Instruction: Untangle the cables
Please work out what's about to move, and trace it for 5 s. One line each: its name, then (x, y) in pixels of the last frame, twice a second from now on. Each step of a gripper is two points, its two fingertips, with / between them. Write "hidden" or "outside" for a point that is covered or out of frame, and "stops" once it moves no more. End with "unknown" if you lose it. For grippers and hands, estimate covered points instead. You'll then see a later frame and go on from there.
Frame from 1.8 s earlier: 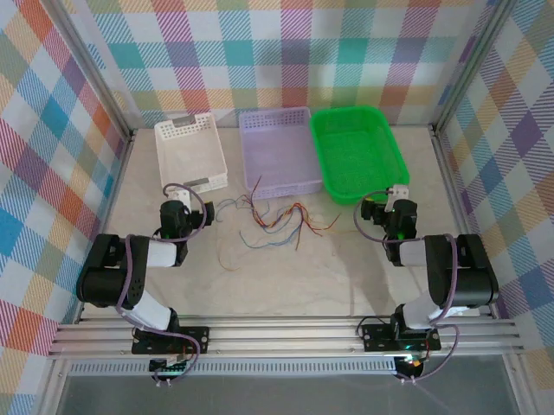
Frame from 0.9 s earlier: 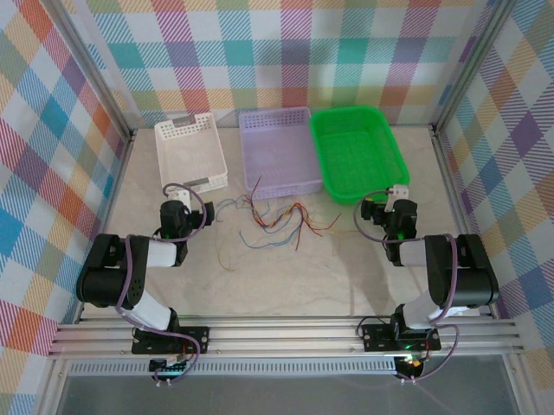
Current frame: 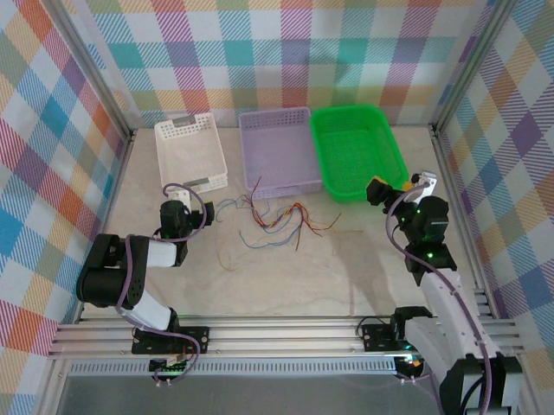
robot's left gripper: (177, 205)/(206, 203) (177, 205)/(206, 203) (175, 203)/(204, 201) (168, 193)/(197, 187) (162, 216)/(186, 199) (171, 228)/(195, 209) (173, 231)/(198, 213) (176, 234)/(201, 216) stops
robot's right gripper: (375, 178)/(403, 184) (350, 198)/(373, 202) (337, 216)/(362, 217) (334, 219)/(360, 222) (335, 219)/(361, 222) (324, 226)/(351, 229) (286, 227)/(311, 223) (271, 224)/(293, 225) (265, 216)/(285, 218) (266, 218)/(284, 221) (272, 216)/(286, 218)

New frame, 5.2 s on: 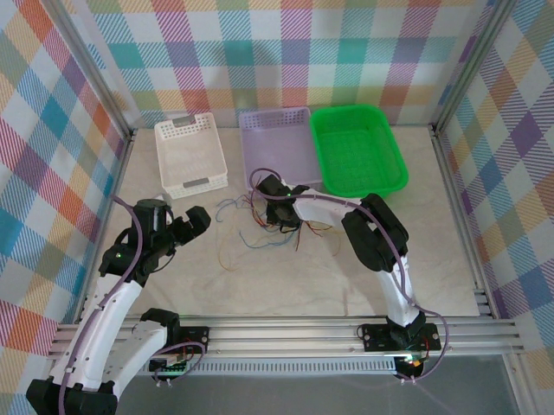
red cable: (273, 216) (275, 220) (277, 223) (278, 227) (268, 224) (261, 227) (257, 229) (258, 230) (259, 231) (261, 227) (263, 223)
red cable: (293, 217) (291, 217) (291, 219) (292, 222) (284, 220) (279, 224) (275, 227) (274, 230) (274, 232) (279, 228) (281, 225)
orange cable: (281, 215) (282, 217) (284, 220) (285, 224) (276, 221) (270, 224) (268, 227) (270, 231) (273, 233) (276, 228) (278, 225)
blue cable: (249, 212) (247, 223) (247, 228) (249, 232) (246, 233) (244, 239) (243, 243) (242, 242) (242, 241) (245, 239) (247, 237)
blue cable: (269, 227) (274, 232) (277, 235) (280, 238) (279, 241) (276, 242) (273, 244) (271, 247) (270, 249) (272, 246) (273, 244)
yellow cable: (240, 231) (236, 239) (234, 243) (232, 247) (231, 244) (233, 242) (235, 238) (238, 233) (241, 228) (245, 224) (247, 222)
yellow cable: (303, 224) (300, 220) (301, 221) (301, 224) (293, 223) (288, 226) (284, 229) (283, 232) (283, 234) (287, 231) (289, 228)
robot's left gripper: (177, 233)/(204, 216) (179, 233)/(206, 217) (183, 234)/(210, 219) (211, 243)/(237, 231) (228, 250)/(254, 239) (224, 239)/(245, 229) (231, 234)/(243, 227) (237, 229)/(238, 228) (243, 217)/(245, 217) (249, 213)/(250, 213) (250, 215)/(252, 214)
robot's right gripper: (275, 217)/(286, 218) (282, 218)/(286, 218) (284, 218)/(285, 219) (285, 224)/(286, 225) (277, 218)/(277, 218) (272, 223)/(273, 223) (266, 227)/(266, 227) (266, 229)/(266, 229) (275, 217)/(286, 218) (289, 234)/(298, 235) (274, 232)/(280, 233)

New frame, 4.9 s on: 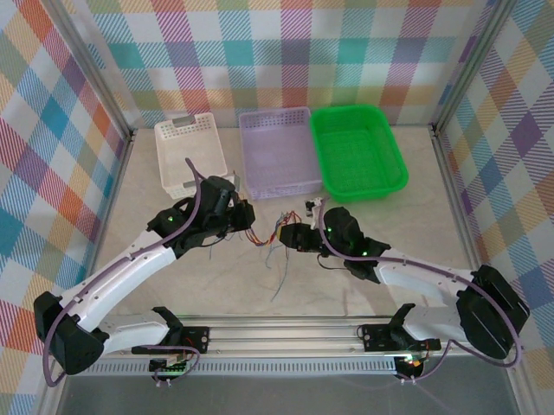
red cable: (263, 223) (264, 222) (267, 222) (271, 226) (266, 245) (267, 247) (265, 249) (266, 249) (269, 245) (268, 241) (272, 237)
red cable: (280, 227) (283, 220) (280, 218) (285, 228) (281, 257) (282, 260) (281, 263) (281, 264) (281, 263) (281, 266) (287, 257)
orange cable: (278, 226) (280, 221) (277, 220) (283, 228) (285, 253) (287, 256) (287, 260) (288, 260) (288, 259) (276, 264) (280, 257)
blue cable: (247, 238) (246, 236) (248, 237) (254, 240) (260, 250) (256, 256) (255, 255) (252, 255) (252, 252) (252, 242) (255, 236)
blue cable: (274, 245) (270, 239) (270, 236) (282, 227) (280, 246) (274, 251) (274, 251) (275, 250) (277, 250) (278, 245) (281, 239)
yellow cable: (247, 222) (248, 223) (249, 226) (252, 228) (252, 242) (255, 244) (254, 245) (255, 244) (259, 240) (259, 234) (263, 230)
yellow cable: (289, 229) (290, 225) (287, 224) (293, 232) (293, 255) (296, 259) (295, 262) (296, 262) (298, 263) (301, 273) (306, 267)
robot's left gripper: (250, 213)/(252, 213) (249, 218)/(250, 218) (251, 222)/(252, 222) (246, 224)/(247, 224) (243, 239)/(245, 238) (246, 241)/(247, 241) (246, 239)/(247, 239) (244, 238)/(245, 238) (250, 230)/(251, 230) (250, 220)/(251, 220) (254, 217)/(255, 217)
robot's right gripper: (277, 232)/(283, 233) (275, 230)/(280, 230) (272, 225)/(274, 225) (296, 223)/(296, 223) (318, 224)/(318, 224) (291, 226)/(303, 224) (288, 243)/(303, 240) (277, 250)/(291, 248) (279, 256)/(291, 248) (281, 264)/(289, 256) (278, 255)/(288, 246)

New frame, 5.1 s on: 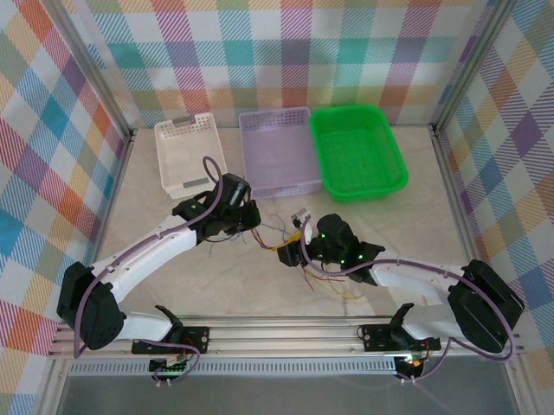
red cable: (273, 236) (269, 240) (270, 243) (287, 233) (294, 214) (290, 214) (289, 216) (282, 219) (280, 222) (279, 225) (275, 228)
red cable: (289, 255) (279, 261) (273, 266) (278, 260) (280, 243) (277, 242) (276, 245) (274, 247) stops
orange cable: (281, 255) (276, 261) (273, 264) (279, 254) (281, 239) (277, 239) (277, 242) (274, 244) (273, 247) (274, 250) (275, 252)
blue cable: (255, 235) (256, 238) (264, 241) (290, 242) (291, 222) (286, 223) (284, 226) (280, 228) (278, 231) (279, 234) (276, 236)
blue cable: (282, 238) (281, 242) (284, 247) (299, 249) (297, 233) (294, 233) (292, 235) (288, 237) stops
yellow cable: (264, 229) (264, 235) (269, 242) (287, 250) (287, 238) (283, 238) (281, 240) (277, 243) (275, 245) (274, 248) (270, 250)
yellow cable: (306, 265) (293, 268) (286, 271) (293, 274) (281, 259) (277, 260) (276, 262) (276, 264) (275, 268) stops
robot's left gripper: (254, 218)/(255, 217) (256, 218)/(257, 217) (255, 214)/(256, 214) (245, 211)/(266, 203) (267, 232)/(282, 229) (280, 231)/(287, 230) (286, 231)/(286, 231) (276, 234)/(276, 234) (277, 236)/(277, 236) (279, 239)/(279, 239) (272, 240)/(272, 240)
robot's right gripper: (276, 249)/(288, 240) (264, 256)/(278, 246) (268, 253)/(268, 253) (290, 225)/(290, 225) (286, 215)/(286, 215) (282, 215)/(282, 215) (281, 216)/(281, 216) (278, 218)/(283, 216) (277, 223)/(282, 223) (276, 223)/(277, 223) (285, 223)/(285, 223)

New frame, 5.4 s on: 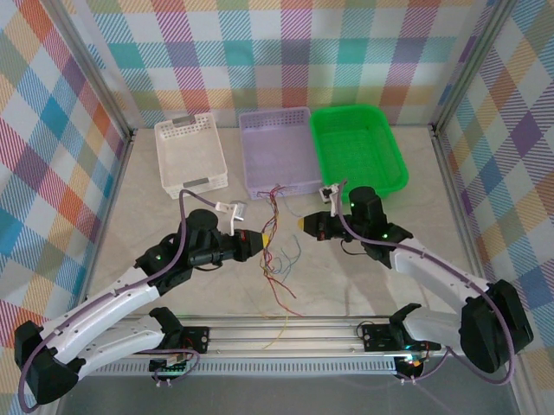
red cable: (271, 230) (267, 226) (273, 225) (284, 221) (287, 216) (276, 216) (262, 216) (245, 214) (200, 214) (190, 216) (200, 214)
red cable: (274, 247) (274, 241) (279, 241) (291, 235) (294, 229) (313, 229) (337, 229) (362, 226) (367, 224) (365, 214) (344, 222)
orange cable: (275, 253) (274, 247) (279, 247) (290, 242) (293, 236) (313, 234) (337, 234) (361, 229) (364, 224) (363, 212) (343, 221)
blue cable: (274, 239) (271, 232) (275, 231) (287, 227) (289, 222) (278, 225) (263, 228) (246, 227) (207, 227) (201, 233) (210, 233)
blue cable: (285, 240) (279, 233) (282, 233) (292, 229) (295, 224) (294, 221) (293, 219) (298, 208) (302, 199) (357, 188) (329, 203)
yellow cable: (267, 252) (265, 248) (269, 247) (280, 244) (283, 239) (271, 232) (256, 224) (234, 217) (200, 216) (194, 220) (204, 219)
yellow cable: (276, 273) (278, 268) (282, 267) (295, 262) (299, 255) (318, 251) (340, 247) (364, 240) (366, 237) (363, 224) (345, 229)
robot's left gripper: (267, 239)/(267, 239) (265, 233)/(265, 233) (269, 233)/(269, 233) (285, 226)/(285, 226) (290, 221)/(290, 221) (285, 224)/(285, 224) (260, 217)/(260, 217) (226, 214)/(226, 214) (196, 209)/(196, 209) (189, 210)/(189, 210) (202, 200)/(202, 200)
robot's right gripper: (299, 222)/(300, 222) (321, 218)/(322, 218) (316, 228)/(321, 227) (295, 232)/(301, 229) (288, 223)/(293, 221) (300, 218)/(301, 218) (333, 216)/(334, 216) (364, 219)/(364, 219) (370, 213)/(370, 213) (363, 199)/(363, 199) (320, 215)/(320, 215)

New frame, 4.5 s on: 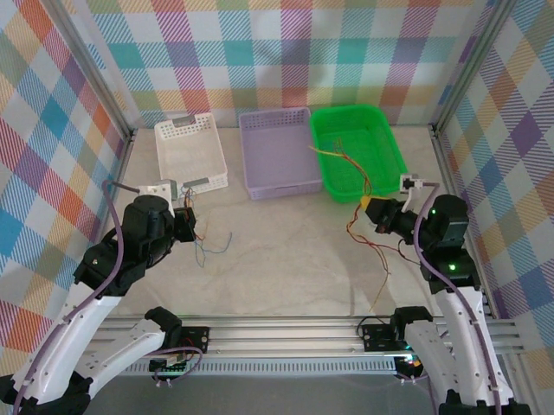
red cable: (190, 216) (200, 214) (210, 212) (220, 210) (238, 214) (247, 213) (250, 216) (253, 220) (256, 225) (269, 210) (282, 195)
red cable: (365, 214) (344, 222) (323, 230) (307, 234) stops
orange cable: (363, 212) (343, 221) (323, 230) (309, 236) stops
blue cable: (201, 233) (210, 233) (220, 233) (229, 233) (243, 232) (250, 232) (251, 239) (252, 248) (252, 257) (257, 255) (262, 253)
blue cable: (357, 188) (329, 203) (302, 218) (280, 229) stops
yellow cable: (194, 220) (204, 219) (214, 217) (224, 215) (240, 218) (248, 218) (248, 230) (246, 246) (244, 261) (250, 258) (256, 254)
yellow cable: (363, 224) (345, 229) (327, 235) (315, 240) stops
robot's left gripper: (189, 211)/(189, 211) (202, 200)/(202, 200) (205, 200)/(205, 200) (213, 205)/(213, 205) (233, 207)/(233, 207) (242, 206)/(242, 206) (245, 206)/(245, 206) (238, 220)/(248, 218) (243, 232)/(252, 229) (252, 240)/(262, 236) (259, 244)/(269, 240)
robot's right gripper: (364, 198)/(364, 198) (320, 215)/(320, 215) (303, 229)/(304, 229) (291, 219)/(302, 214) (273, 221)/(283, 211) (251, 242)/(259, 230) (252, 235)/(253, 234) (260, 230)/(260, 230) (265, 222)/(265, 222) (278, 205)/(279, 204) (290, 189)/(291, 189)

